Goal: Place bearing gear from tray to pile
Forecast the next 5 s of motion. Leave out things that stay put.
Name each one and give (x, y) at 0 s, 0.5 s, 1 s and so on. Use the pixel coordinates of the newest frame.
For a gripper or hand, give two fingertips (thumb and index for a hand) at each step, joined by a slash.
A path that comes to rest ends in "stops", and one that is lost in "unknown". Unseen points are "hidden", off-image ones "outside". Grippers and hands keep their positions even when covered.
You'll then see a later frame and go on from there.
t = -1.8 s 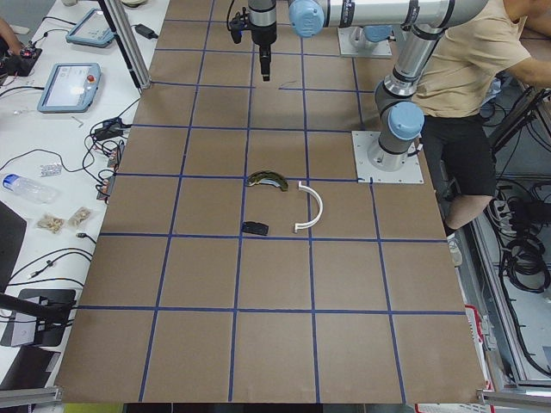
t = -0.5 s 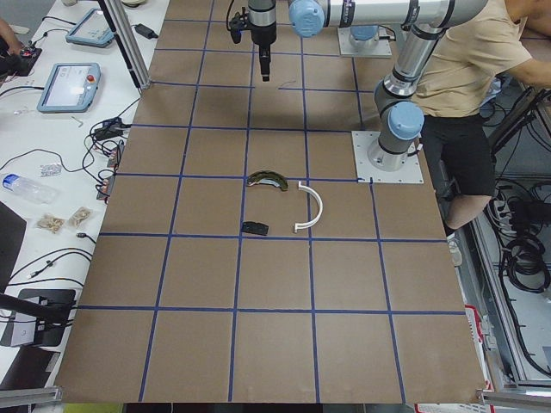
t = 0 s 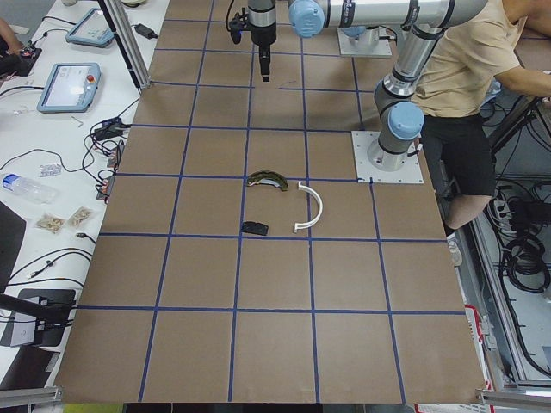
hand on the left: outside outside outside outside outside (517, 94)/(519, 102) (509, 92)/(511, 99) (518, 88)/(520, 96) (527, 84)/(529, 93) (530, 89)/(531, 98) (530, 97)/(532, 106)

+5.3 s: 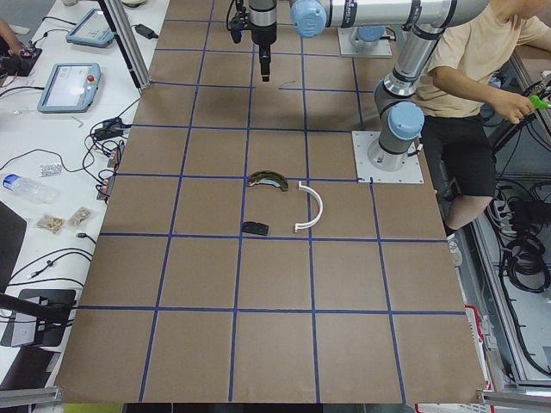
small black bearing gear: hidden (247, 59) (253, 74) (259, 91) stops
hand on the left: (530, 102)/(532, 111) (515, 113)/(518, 120) (498, 104)/(501, 112) (481, 94)/(484, 102) (503, 96)/(507, 104) outside outside outside outside outside outside
robot's left gripper: (266, 82)/(266, 65) (266, 83)/(266, 65) (266, 84)/(266, 67) (264, 86)/(264, 68) (257, 90)/(257, 73) (253, 86)/(254, 70) (252, 84)/(255, 70) (253, 88)/(256, 75) (255, 94)/(258, 82) (259, 97)/(261, 87) (259, 96)/(261, 90)
robot's right gripper: (242, 15)/(242, 12) (247, 56)/(248, 53) (255, 84)/(256, 81) (259, 89)/(261, 84) (237, 59)/(241, 49) (234, 16)/(234, 5) outside outside outside stops

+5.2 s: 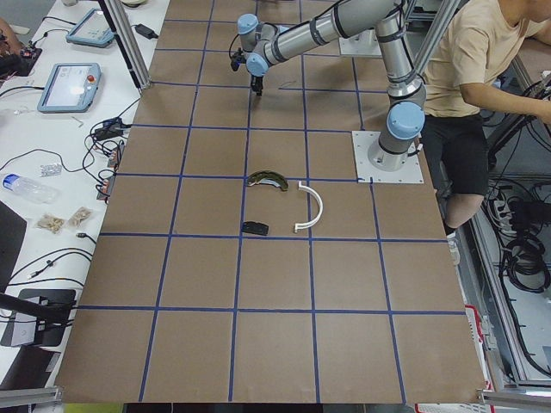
small black bearing gear: (259, 91) (259, 91) (259, 91) (251, 100) (236, 116) (230, 135) (239, 160) (249, 185) (254, 192) (258, 195) (260, 196)
small black bearing gear: hidden hidden hidden hidden hidden hidden hidden (247, 15) (254, 49) (259, 79) hidden
hand on the left: outside outside outside outside outside outside outside (523, 108)/(523, 114) (515, 111)/(516, 118) (505, 115)/(506, 123) (493, 123)/(491, 132)
robot's left gripper: (259, 96)/(261, 90) (259, 96)/(261, 90) (260, 95)/(261, 92) (253, 90)/(254, 86) (234, 99)/(234, 95) (229, 142)/(229, 137) (242, 181)/(242, 176) (253, 188)/(252, 182) (259, 192)/(259, 187) (263, 195)/(262, 190) (266, 195)/(266, 189)
robot's right gripper: outside outside outside outside outside outside outside (249, 17)/(247, 15) (249, 52)/(249, 50) (261, 85)/(261, 81) (263, 90)/(264, 86)

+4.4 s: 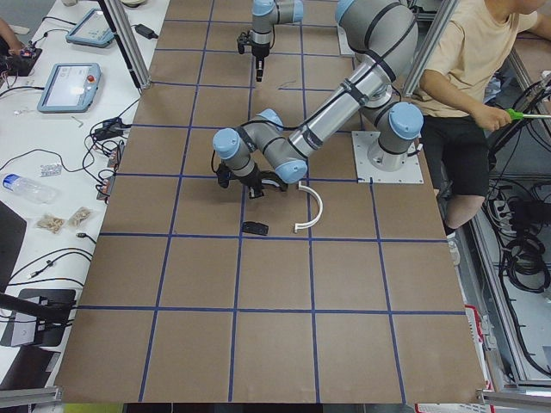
small black bearing gear: (259, 79) hidden hidden hidden hidden (260, 91) stops
hand on the left: (508, 114)/(510, 121) (496, 122)/(495, 130) (484, 130)/(480, 138) (472, 138)/(465, 146) (455, 135)/(449, 144) (438, 132)/(433, 142) outside outside outside outside outside
hand on the right: outside outside outside (455, 79)/(453, 89) (450, 116)/(448, 124) (444, 151)/(444, 158) (444, 157)/(445, 164) (450, 165)/(453, 172) (493, 188)/(497, 197) (535, 211)/(542, 222) (529, 200)/(539, 209)
robot's left gripper: (262, 195)/(261, 189) (265, 195)/(265, 189) (265, 198)/(265, 184) (247, 185)/(249, 165) (232, 123)/(236, 106) (241, 87)/(246, 73) (250, 86)/(256, 73) (254, 93)/(260, 80) (257, 95)/(263, 83) (259, 97)/(263, 87) (260, 95)/(262, 90)
robot's right gripper: (259, 79)/(259, 76) (264, 90)/(264, 87) (252, 78)/(252, 68) (236, 14)/(238, 3) outside stops

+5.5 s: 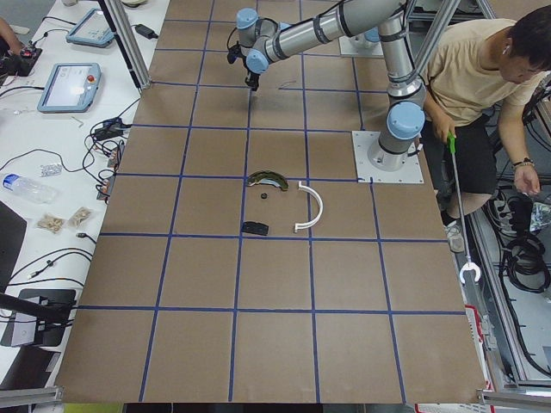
small black bearing gear: (255, 89) (248, 121) (241, 154) (238, 180) (246, 187) (254, 195) (260, 201) stops
hand on the left: (454, 133)/(448, 142) (458, 136)/(451, 145) (462, 138)/(453, 149) (465, 140)/(455, 151) outside outside outside outside outside outside outside
hand on the right: (522, 189)/(534, 194) (506, 175)/(517, 181) (491, 160)/(500, 167) (479, 150)/(487, 158) (475, 151)/(482, 160) (472, 152)/(477, 163) (469, 154)/(472, 165) (466, 158)/(468, 166) (466, 160)/(465, 167) stops
robot's left gripper: (253, 92)/(254, 88) (233, 108)/(234, 104) (228, 146)/(229, 141) (247, 194)/(247, 188) (257, 201)/(258, 196) (260, 199)/(260, 193) (263, 203)/(263, 198) (264, 205)/(264, 199) (264, 204)/(264, 199) (263, 207)/(263, 194) (253, 201)/(255, 179)

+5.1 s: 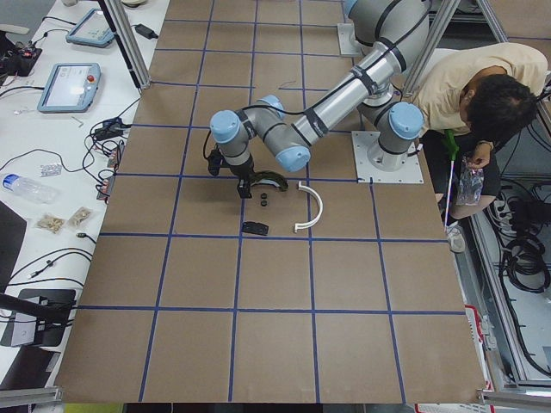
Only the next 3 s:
hand on the left: outside outside outside (457, 124)/(455, 132) (450, 133)/(447, 144) outside outside
hand on the right: (470, 161)/(468, 168) (473, 155)/(473, 162) (477, 149)/(477, 156) (480, 143)/(482, 151) (479, 147)/(477, 154) (475, 149)/(474, 156) (470, 150)/(472, 158)
robot's left gripper: (250, 197)/(252, 175) (230, 151)/(236, 131) (228, 113)/(234, 95) (233, 91)/(238, 73) (243, 77)/(249, 60) (252, 79)/(257, 62) (254, 84)/(259, 67)

